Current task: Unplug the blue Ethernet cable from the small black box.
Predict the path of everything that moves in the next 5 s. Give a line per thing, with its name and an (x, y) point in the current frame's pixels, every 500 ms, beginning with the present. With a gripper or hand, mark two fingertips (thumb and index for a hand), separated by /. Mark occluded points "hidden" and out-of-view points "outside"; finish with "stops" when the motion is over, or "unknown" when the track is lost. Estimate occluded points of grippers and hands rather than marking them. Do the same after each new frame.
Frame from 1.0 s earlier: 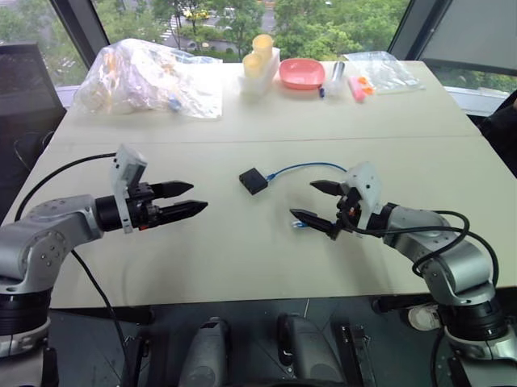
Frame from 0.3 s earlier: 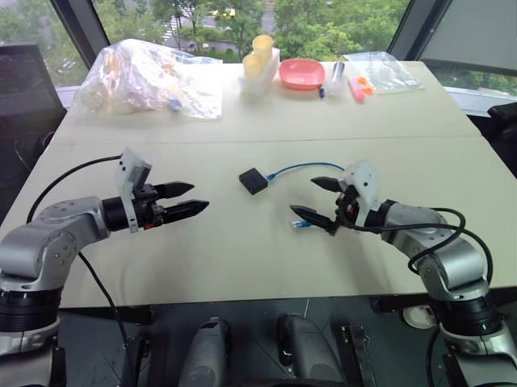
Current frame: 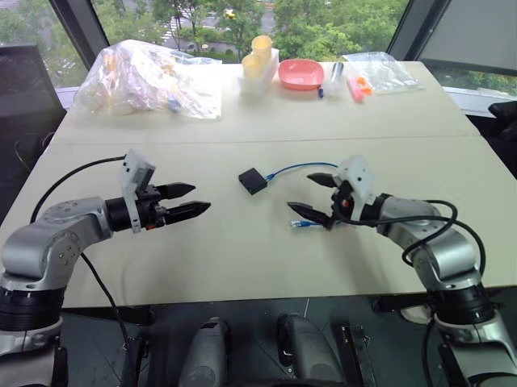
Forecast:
small black box: (254, 181) (250, 181) (244, 181) (242, 181) (241, 180) (240, 175) (258, 129) (276, 81) (274, 103) (266, 110) (259, 113)
blue Ethernet cable: (326, 192) (323, 192) (318, 191) (318, 191) (318, 190) (316, 188) (321, 167) (328, 143) (326, 153) stops
left gripper: (196, 187)/(212, 204) (199, 188)/(216, 206) (189, 195)/(210, 210) (179, 193)/(202, 208) (173, 192)/(197, 205) (168, 190)/(194, 203) (184, 155)/(205, 163) (247, 102)/(258, 104) (257, 96)/(271, 103) (263, 98)/(272, 105) (257, 99)/(262, 103)
right gripper: (306, 176)/(287, 203) (287, 164)/(277, 184) (262, 165)/(267, 184) (257, 169)/(263, 182) (256, 171)/(259, 178) (255, 169)/(258, 174) (275, 128)/(276, 132) (299, 83)/(295, 86) (293, 107)/(289, 111) (288, 112)/(284, 116) (285, 120)/(279, 123)
human hand on the left: outside (501, 142)/(511, 144) (486, 130)/(474, 136) (473, 122)/(464, 126) (467, 119)/(458, 122) (464, 119)/(455, 122) (471, 121)/(462, 122) (472, 119)/(463, 121) (475, 120)/(466, 122) (478, 121)/(469, 124) (485, 126)/(478, 130)
human hand on the right: outside outside (514, 139)/(506, 131) (509, 132)/(491, 133) (503, 130)/(483, 135) (497, 131)/(477, 135) (505, 133)/(484, 135) (512, 128)/(490, 128) (511, 128)/(490, 131) (511, 127)/(492, 132) (509, 124)/(494, 131)

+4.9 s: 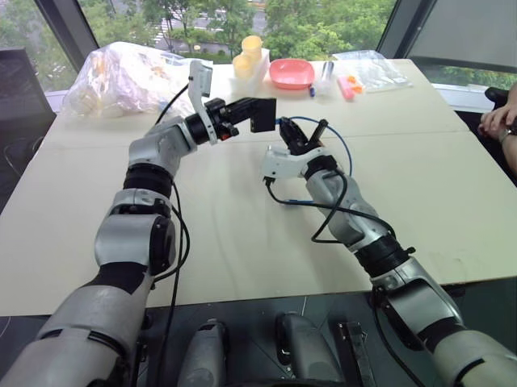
small black box: (263, 114) (246, 106) (239, 98) (239, 98) (242, 104) (242, 107) (242, 109) (229, 106) (269, 141) (268, 161) (265, 171)
blue Ethernet cable: (323, 156) (321, 150) (332, 145) (334, 149) (334, 156) (334, 157) (334, 158) (353, 165) (352, 206) (347, 210) (347, 210)
left gripper: (260, 101)/(266, 106) (242, 90)/(247, 95) (232, 77)/(235, 81) (233, 76)/(235, 80) (237, 83)/(239, 87) (237, 85)/(239, 89) (237, 87)/(239, 91) (224, 87)/(227, 91) (268, 127)/(272, 133) (265, 144)/(275, 151) (251, 135)/(271, 150)
right gripper: (284, 117)/(280, 121) (286, 130)/(275, 131) (278, 124)/(270, 122) (273, 110)/(267, 107) (265, 107)/(260, 105) (264, 110)/(260, 107) (264, 112)/(260, 110) (305, 101)/(301, 98) (320, 150)/(315, 150) (301, 172)/(293, 172) (305, 174)/(296, 174)
human hand on the left: (485, 125)/(478, 129) (486, 131)/(478, 136) (487, 131)/(477, 138) (501, 146)/(491, 156) outside outside (511, 168)/(502, 171) stops
human hand on the right: (509, 124)/(494, 131) outside (515, 135)/(511, 137) outside (515, 145)/(513, 150) (509, 147)/(503, 151) (507, 143)/(498, 149) (505, 147)/(494, 152) (500, 151)/(491, 153) (492, 150)/(485, 148) (483, 139)/(478, 138)

